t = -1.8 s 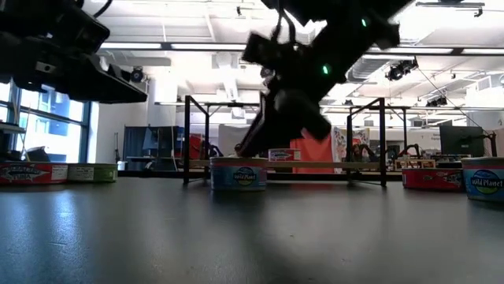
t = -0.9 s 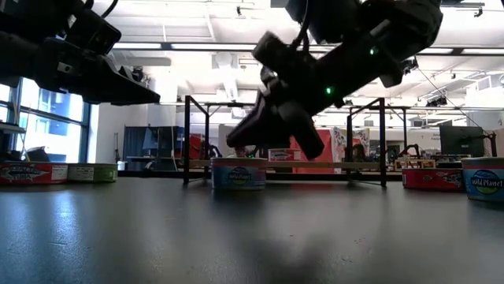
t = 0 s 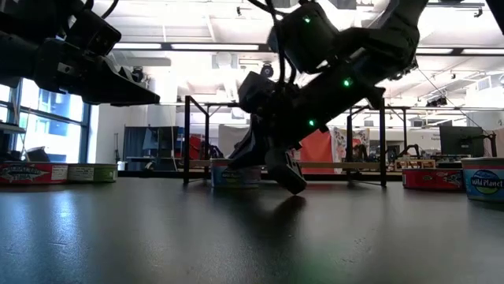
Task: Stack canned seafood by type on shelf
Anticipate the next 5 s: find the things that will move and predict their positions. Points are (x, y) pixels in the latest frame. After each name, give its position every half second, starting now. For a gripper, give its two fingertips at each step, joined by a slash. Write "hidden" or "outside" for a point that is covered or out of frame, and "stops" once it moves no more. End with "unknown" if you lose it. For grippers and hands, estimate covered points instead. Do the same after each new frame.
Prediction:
blue Wild Planet can: (235, 173) (233, 170) (233, 172) (232, 173) (226, 171) (243, 168) (243, 173) (235, 173) (227, 173) stops
left gripper: (159, 98)/(157, 100) (159, 98)/(157, 100) (159, 99)/(156, 102) (158, 101)/(156, 103) (158, 102)/(156, 104) (158, 102)/(156, 104) (158, 103)/(156, 106) (159, 112)/(157, 114) (160, 120)/(157, 123) (178, 139)/(179, 137) (207, 165)/(215, 154)
right gripper: (228, 166)/(228, 158) (236, 163)/(235, 156) (230, 164)/(228, 156) (224, 164)/(220, 155) (224, 166)/(223, 158) (243, 159)/(241, 152) (243, 129)/(238, 124) (242, 137)/(233, 126) (242, 144)/(227, 128) (248, 144)/(234, 130) (259, 138)/(248, 131)

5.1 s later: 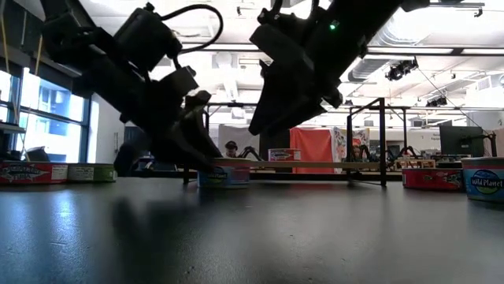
blue Wild Planet can: (224, 173) (233, 174) (235, 150) (239, 148) (243, 147) (260, 134) (295, 117) (312, 142) (316, 149) (317, 151) (321, 153)
left gripper: (213, 170)/(222, 158) (227, 163)/(230, 157) (232, 129)/(235, 125) (230, 125)/(233, 122) (229, 122)/(232, 119) (211, 121)/(214, 119) (176, 125)/(179, 123) (168, 130)/(171, 128) (155, 131)/(157, 129) (148, 131)/(150, 128) (142, 129)/(145, 127)
right gripper: (261, 136)/(250, 132) (256, 133)/(251, 129) (251, 144)/(246, 121) (254, 145)/(250, 123) (256, 145)/(255, 124) (269, 135)/(269, 116) (295, 120)/(295, 105) (313, 146)/(313, 132) (318, 152)/(317, 141) (316, 147)/(315, 141) (318, 145)/(317, 141)

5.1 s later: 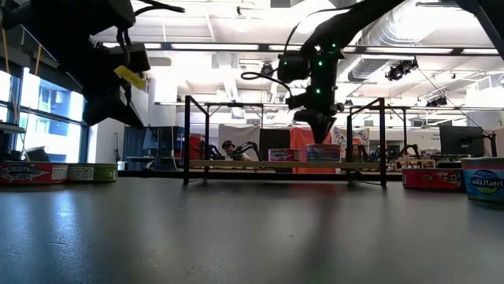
green tuna can: hidden hidden hidden hidden hidden hidden hidden hidden hidden (325, 183) (281, 179)
left gripper: (142, 129)/(144, 126) (142, 128)/(144, 125) (143, 127)/(145, 125) (144, 126)/(147, 123) (146, 124)/(149, 122) (151, 122)/(154, 119) (160, 118)/(163, 115) (168, 118)/(171, 114) (182, 119)/(186, 115) (183, 110)/(187, 106) (198, 110)/(202, 105)
right gripper: (320, 145)/(318, 142) (317, 146)/(315, 143) (316, 144)/(314, 141) (330, 146)/(328, 143) (322, 141)/(320, 138) (330, 146)/(328, 142) outside outside outside (331, 170)/(326, 162) (290, 141)/(285, 134)

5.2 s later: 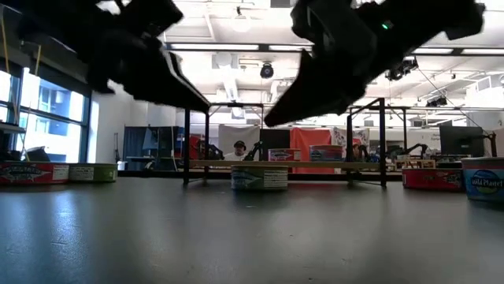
green tuna can: (259, 177) (259, 177) (254, 177) (239, 161) (231, 166) (227, 175) (226, 172) (225, 169) (223, 171) (223, 170) (220, 167)
left gripper: (207, 112)/(211, 106) (233, 149)/(237, 139) (251, 177)/(255, 165) (238, 149)/(241, 142) (232, 130)/(236, 124) (226, 138)/(231, 132) (218, 155)/(222, 149) (209, 173)/(214, 166) (210, 164)/(214, 158) (215, 154)/(218, 148) (219, 148)/(223, 142)
right gripper: (269, 126)/(265, 120) (285, 137)/(280, 131) (297, 146)/(292, 139) (296, 145)/(291, 138) (296, 144)/(291, 138) (296, 145)/(290, 138) (295, 145)/(289, 138) (295, 145)/(288, 138) (291, 143)/(286, 136) (273, 145)/(267, 130) (245, 156)/(241, 132)

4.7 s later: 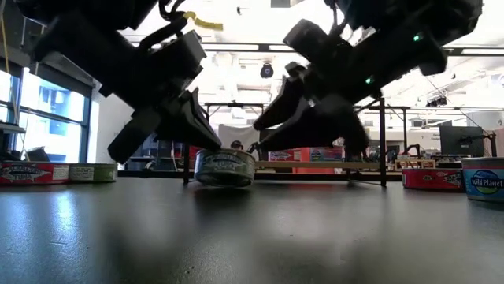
green tuna can: (224, 168) (217, 166) (205, 177) (206, 177) (210, 177) (205, 170) (192, 157) (190, 152) (218, 124) (234, 136) (229, 146)
left gripper: (217, 150)/(221, 144) (221, 147)/(225, 140) (223, 137)/(228, 131) (216, 163)/(221, 152) (213, 176)/(217, 165) (204, 160)/(208, 154) (190, 137)/(194, 131) (190, 127)/(194, 121) (168, 120)/(171, 116) (146, 119)/(149, 115) (142, 119)/(145, 115)
right gripper: (261, 147)/(254, 126) (233, 163)/(232, 136) (225, 170)/(226, 154) (255, 169)/(252, 159) (259, 154)/(254, 148) (230, 134)/(225, 129) (210, 142)/(208, 127) (202, 152)/(205, 128) (224, 125)/(228, 104) (236, 139)/(236, 123) (228, 145)/(229, 134)

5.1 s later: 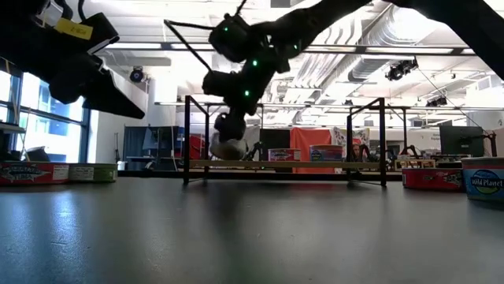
left gripper: (142, 118)/(145, 114) (139, 118)/(143, 114) (139, 118)/(143, 114) (139, 117)/(142, 113) (139, 116)/(142, 112) (140, 114)/(143, 110) (140, 113)/(143, 109) (141, 111)/(145, 107) (146, 104)/(149, 100) (149, 102)/(152, 97) (153, 100)/(156, 95)
right gripper: (226, 144)/(228, 134) (226, 140)/(232, 137) (232, 149)/(235, 147) (257, 131)/(260, 128) (278, 140)/(280, 137) (283, 151)/(285, 147) (275, 130)/(275, 126) (266, 96)/(263, 92) (282, 80)/(277, 73) (280, 79)/(275, 71) (279, 78)/(274, 69)

